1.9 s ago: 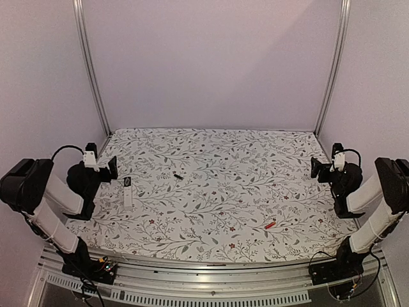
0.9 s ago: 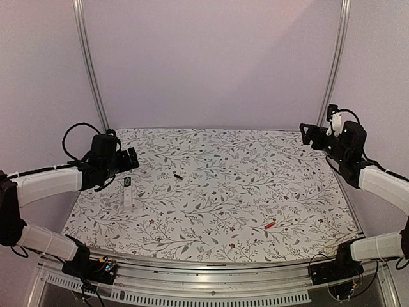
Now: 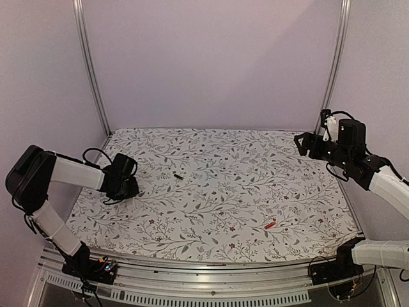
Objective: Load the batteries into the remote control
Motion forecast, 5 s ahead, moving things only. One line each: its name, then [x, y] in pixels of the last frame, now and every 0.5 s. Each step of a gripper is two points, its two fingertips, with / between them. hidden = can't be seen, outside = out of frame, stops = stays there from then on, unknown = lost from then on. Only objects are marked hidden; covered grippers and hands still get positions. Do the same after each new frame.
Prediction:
white remote control: [129, 194] [146, 139] [160, 122] [169, 115] [178, 113] [191, 107] [199, 109] [192, 129] [191, 129] [187, 128] [151, 94]
white battery cover: hidden hidden hidden hidden hidden hidden [203, 108] [196, 127] [195, 128] [191, 127] [156, 91]
robot's left gripper: [129, 192]/[133, 191] [145, 136]/[151, 135] [165, 108]/[169, 113] [176, 108]/[179, 115] [170, 100]/[181, 125] [161, 104]/[182, 122] [174, 110]/[186, 131] [193, 129]/[197, 145] [194, 129]/[196, 143] [195, 132]/[195, 138] [158, 93]/[158, 96]
robot's right gripper: [295, 138]/[314, 142] [251, 131]/[272, 124] [194, 145]/[200, 113] [171, 148]/[171, 128] [171, 142]/[172, 134] [200, 126]/[205, 121] [201, 138]/[205, 132] [200, 153]/[201, 145] [199, 154]/[200, 146] [196, 155]/[198, 142] [217, 154]/[225, 104]

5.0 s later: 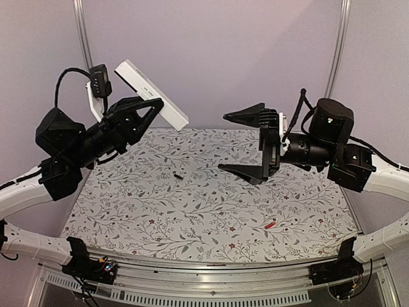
white remote control: [151, 95] [150, 91] [148, 87] [147, 89] [139, 89] [139, 90] [140, 91] [140, 91] [138, 93] [126, 95] [112, 98]
white battery cover: [156, 91] [154, 87] [152, 83] [150, 84] [143, 84] [143, 85] [144, 85] [145, 85] [149, 79] [182, 81] [237, 134]
robot's left gripper: [162, 97]/[162, 101] [158, 89]/[156, 90] [160, 88]/[158, 89] [156, 88]/[154, 88] [146, 88]/[145, 88] [149, 91]/[148, 91] [149, 91]/[148, 91] [150, 91]/[148, 91] [145, 92]/[145, 92] [142, 98]/[143, 99] [123, 100]/[125, 100]
robot's right gripper: [218, 165]/[224, 118] [183, 132]/[195, 84] [166, 121]/[174, 92] [169, 112]/[174, 96] [171, 125]/[177, 102] [177, 115]/[183, 99] [180, 109]/[183, 100] [180, 105]/[180, 103] [181, 96]/[181, 96] [200, 81]/[200, 81] [251, 152]/[251, 152]

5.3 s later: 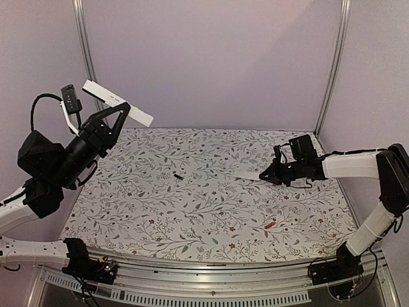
white remote control: [118, 104] [118, 104] [142, 119] [167, 133] [176, 134] [184, 141] [200, 187] [206, 229] [206, 233] stops
white battery cover: [249, 175] [246, 187] [246, 187] [246, 187] [246, 187] [246, 187] [246, 187] hidden hidden hidden [246, 187]
robot's left gripper: [127, 104]/[128, 105] [127, 104]/[128, 105] [142, 111]/[144, 114] [180, 140]/[180, 148] [188, 142]/[188, 151] [174, 123]/[180, 155] [122, 119]/[140, 131] [122, 124]/[142, 136] [123, 124]/[143, 136] [122, 125]/[142, 137] [119, 127]/[139, 140]
robot's right gripper: [260, 176]/[260, 176] [264, 186]/[268, 191] [246, 151]/[263, 154] [189, 161]/[189, 130] [182, 166]/[181, 154] [190, 159]/[191, 150] [213, 210]/[214, 203] [221, 237]/[220, 230] [220, 239]/[219, 226] [245, 218]/[243, 199] [271, 228]/[269, 217]

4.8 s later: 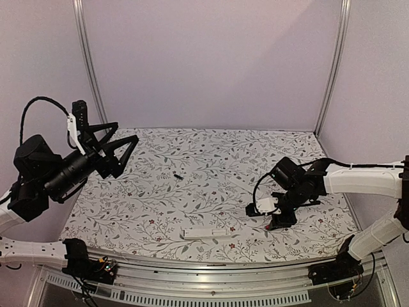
red battery: [270, 225] [270, 225] [267, 224] [233, 206] [220, 214] [218, 223] [219, 227] [221, 229] stops
robot's left gripper: [120, 126]/[139, 139] [118, 127]/[138, 140] [125, 133]/[146, 148] [146, 180]/[168, 195] [153, 197]/[174, 210] [146, 203]/[169, 213] [150, 193]/[174, 202] [150, 193]/[174, 202] [151, 195]/[175, 205] stops
robot's right gripper: [269, 229]/[267, 215] [270, 227]/[269, 220] [267, 226]/[267, 224] [235, 209]/[235, 207] [216, 217]/[216, 216] [218, 227]/[218, 225] [217, 227]/[217, 226] [221, 233]/[221, 231] [222, 231]/[221, 229] [218, 230]/[218, 229] [219, 233]/[218, 231]

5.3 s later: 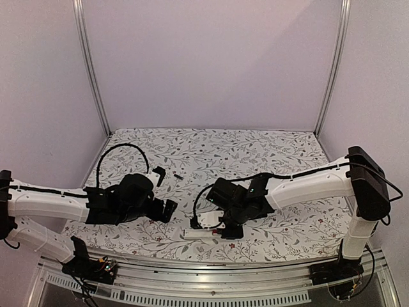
robot's left gripper: [153, 195]/[176, 205] [153, 194]/[176, 205] [152, 194]/[176, 204] [151, 193]/[175, 203] [151, 192]/[174, 203] [146, 184]/[170, 192] [163, 157]/[185, 163] [175, 165]/[179, 183] [177, 167]/[177, 184] [178, 176]/[177, 184] [179, 179]/[179, 179]
robot's right gripper: [219, 232]/[219, 230] [221, 232]/[220, 229] [218, 231]/[218, 226] [219, 230]/[219, 225] [220, 231]/[219, 226] [218, 231]/[217, 220] [210, 191]/[216, 174] [221, 189]/[230, 175] [228, 197]/[236, 182] [229, 195]/[237, 180] [229, 194]/[238, 179]

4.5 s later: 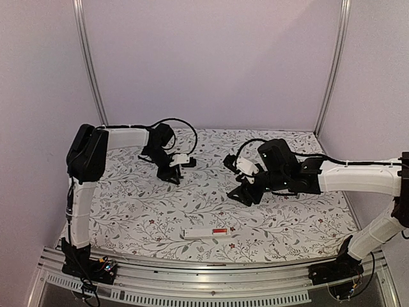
black battery: [179, 177] [183, 178] [209, 189] [229, 219] [224, 228] [222, 231] [221, 232] [220, 232] [218, 233] stops
robot's left gripper: [178, 176]/[177, 184] [179, 178]/[179, 179] [211, 189]/[211, 189] [230, 221]/[230, 221] [226, 228]/[227, 229] [223, 232]/[224, 233] [223, 232]/[223, 233] [222, 231]/[222, 233] [218, 231]/[219, 237] [211, 211]/[215, 225] [190, 222]/[198, 245]
robot's right gripper: [229, 195]/[237, 180] [229, 194]/[238, 179] [239, 197]/[250, 184] [247, 196]/[259, 185] [248, 197]/[260, 186] [248, 197]/[260, 187] [248, 197]/[260, 187] [248, 197]/[259, 187] [247, 198]/[259, 187] [242, 206]/[249, 194] [237, 229]/[239, 215]

